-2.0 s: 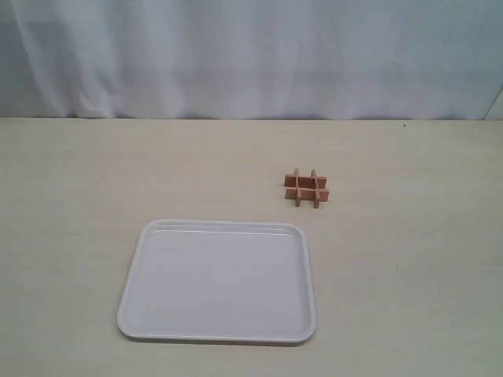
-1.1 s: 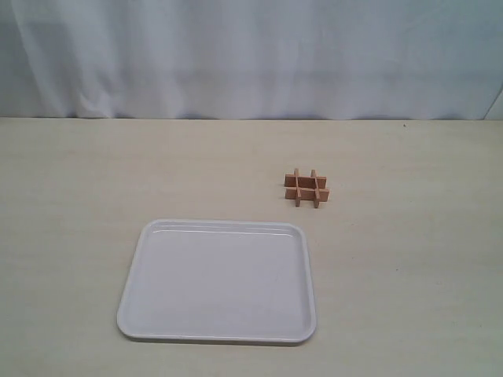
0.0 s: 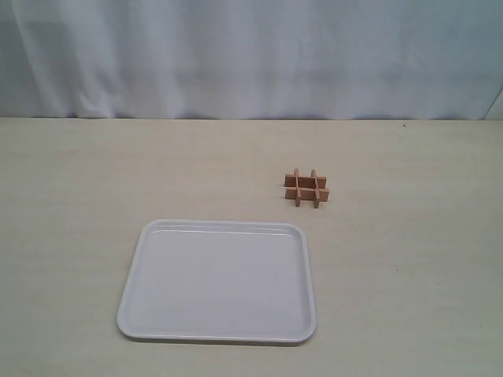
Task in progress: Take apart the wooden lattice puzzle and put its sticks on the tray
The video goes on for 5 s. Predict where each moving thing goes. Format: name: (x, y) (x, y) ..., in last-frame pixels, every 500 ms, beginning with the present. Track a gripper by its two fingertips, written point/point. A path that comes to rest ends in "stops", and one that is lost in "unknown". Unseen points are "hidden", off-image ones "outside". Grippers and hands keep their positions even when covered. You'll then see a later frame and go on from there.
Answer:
notched wooden stick: (297, 188) (297, 188) (297, 188) (297, 188) (297, 188) (297, 188) (297, 188) (299, 190) (301, 193) (308, 207) (309, 209)
notched wooden stick: (307, 194) (307, 194) (307, 194) (307, 194) (307, 194) (307, 194) (307, 194) (308, 196) (310, 199) (317, 213) (319, 214)
notched wooden stick: (306, 181) (306, 181) (306, 181) (306, 181) (306, 181) (306, 181) hidden (304, 185) hidden (314, 200) (314, 201)
robot's right gripper: outside outside (448, 98)/(452, 98) (398, 148)/(401, 148) (329, 190)/(336, 189) (316, 196)/(337, 194) (310, 203)/(330, 202) (315, 206)/(321, 206) (319, 212)/(323, 212) (328, 225)/(332, 225) (330, 222)/(334, 221)

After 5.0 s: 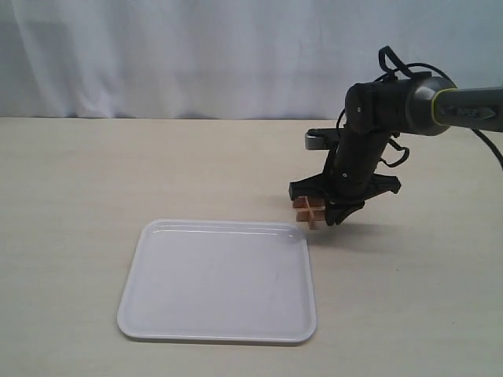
notched wooden stick: hidden (331, 181) (307, 178) (218, 190) (213, 236) (230, 244) (237, 242) stops
robot's right gripper: (330, 222)/(334, 221) (335, 206)/(339, 205) (310, 194)/(314, 193) (228, 214)/(231, 211) (231, 262)/(234, 258) (241, 272)/(244, 269) (254, 262)/(259, 258) (249, 271)/(269, 254) (227, 213)/(249, 198) (233, 198)/(249, 189) (317, 209)/(328, 204)

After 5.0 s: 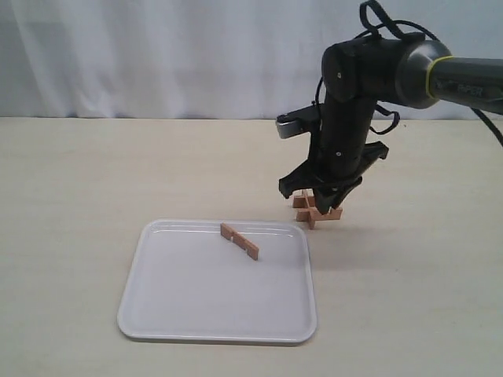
notched wooden stick: (309, 209) (309, 209) (309, 209) (309, 209) hidden hidden hidden hidden hidden (332, 188) (305, 192)
notched wooden stick: (319, 214) (319, 214) (319, 214) (319, 214) (319, 214) (320, 215) (325, 215) (333, 214) (338, 225) stops
notched wooden stick: (314, 201) (314, 201) (314, 201) (314, 201) (314, 201) (314, 201) (320, 201) (328, 200) (331, 202) (333, 210) (333, 211)
robot's right gripper: (317, 209)/(328, 204) (317, 215)/(328, 211) (324, 210)/(336, 208) (312, 216)/(339, 212) (306, 227)/(327, 224) (307, 229)/(317, 227) (312, 229)/(316, 229) (326, 225)/(330, 225) (330, 222)/(334, 221) (332, 206)/(337, 205) (335, 214)/(339, 213)

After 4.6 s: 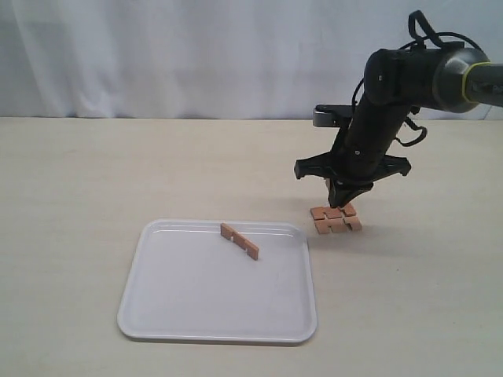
notched wooden stick: (332, 188) (298, 193) (263, 199) (213, 226) (200, 248) (196, 269) (193, 276) stops
robot's right gripper: (333, 204)/(337, 204) (331, 216)/(334, 215) (275, 224)/(278, 223) (219, 258)/(222, 255) (220, 274)/(223, 271) (212, 284)/(229, 265) (203, 270)/(230, 245) (211, 246)/(238, 220) (250, 219)/(278, 194) (306, 214)/(357, 196) (325, 227)/(378, 218)

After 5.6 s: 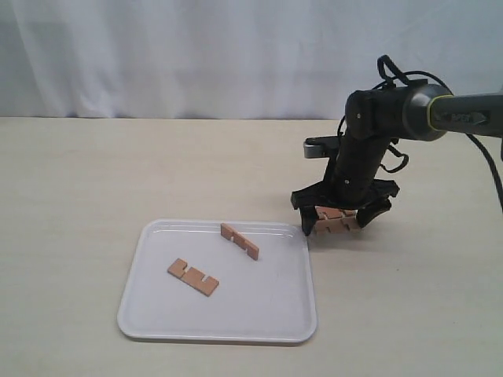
notched wooden stick: (239, 241) (239, 241) (239, 241) (239, 241) (239, 241) (239, 241) (230, 248) (222, 254) stops
notched wooden stick: (338, 225) (343, 228) (337, 227) (313, 219) (288, 217) (256, 237) (263, 239) (267, 241) (260, 247) (255, 251) (255, 251)
robot's right gripper: (308, 230)/(360, 224) (321, 233)/(364, 227) (326, 233)/(371, 227) (308, 210)/(353, 205) (252, 226)/(292, 215) (232, 249)/(270, 233) (220, 261)/(257, 247) (246, 254)/(284, 236) (240, 254)/(281, 238) (238, 255)/(282, 237) (239, 237)/(283, 218)

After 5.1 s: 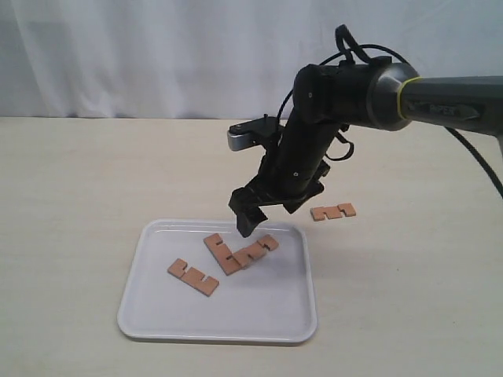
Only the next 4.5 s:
notched wooden stick: (333, 211) (333, 211) (333, 211) (333, 211) (333, 211) (337, 211) (321, 208) (289, 204) hidden (244, 287)
robot's right gripper: (242, 233)/(286, 213) (283, 212)/(328, 196) (320, 199)/(365, 185) (308, 198)/(353, 191) (312, 204)/(359, 201) (316, 214)/(358, 210) (317, 210)/(359, 208) (294, 196)/(333, 191) (216, 282)/(242, 239) (225, 289)/(253, 245)

